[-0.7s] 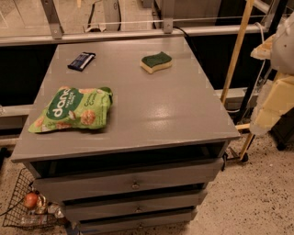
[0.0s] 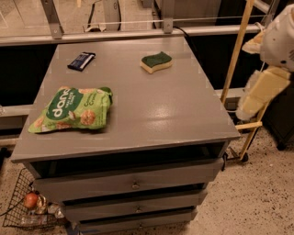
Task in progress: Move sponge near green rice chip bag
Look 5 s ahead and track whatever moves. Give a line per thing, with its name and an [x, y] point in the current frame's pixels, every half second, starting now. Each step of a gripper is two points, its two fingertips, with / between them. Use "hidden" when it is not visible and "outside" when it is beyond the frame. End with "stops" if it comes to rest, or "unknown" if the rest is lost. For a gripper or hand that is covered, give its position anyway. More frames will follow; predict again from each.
green and yellow sponge: [156, 62] [156, 62] [156, 62] [156, 62] [156, 62] [156, 62] [156, 62] [156, 62] [156, 62] [155, 61] [151, 55]
robot gripper with yellow fingers: [241, 117]/[243, 48] [214, 92]/[225, 39] [201, 80]/[215, 33] [195, 73]/[210, 29] [189, 67]/[204, 25] [177, 63]/[193, 27] [165, 58]/[181, 29] [160, 64]/[175, 32] [156, 68]/[168, 42] [153, 68]/[160, 50] [148, 64]/[153, 48]

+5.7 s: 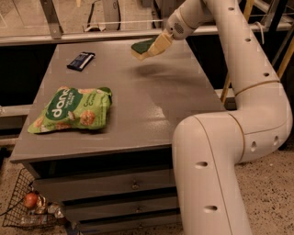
green and yellow sponge: [146, 48] [143, 50] [135, 55] [124, 59] [112, 73] [106, 81] [105, 83] [103, 82] [104, 85] [105, 89] [107, 94]
green rice chip bag: [74, 110] [74, 110] [74, 110] [74, 110] [74, 110] [69, 112] [68, 113] [66, 116] stops
robot gripper with yellow fingers: [142, 58]/[143, 44] [140, 59]/[141, 46] [134, 63]/[134, 50] [127, 67]/[125, 53] [116, 80]/[114, 67] [112, 88]/[110, 74] [110, 90]/[108, 76] [113, 90]/[112, 73] [119, 92]/[119, 69] [126, 95]/[128, 66] [133, 98]/[137, 62]

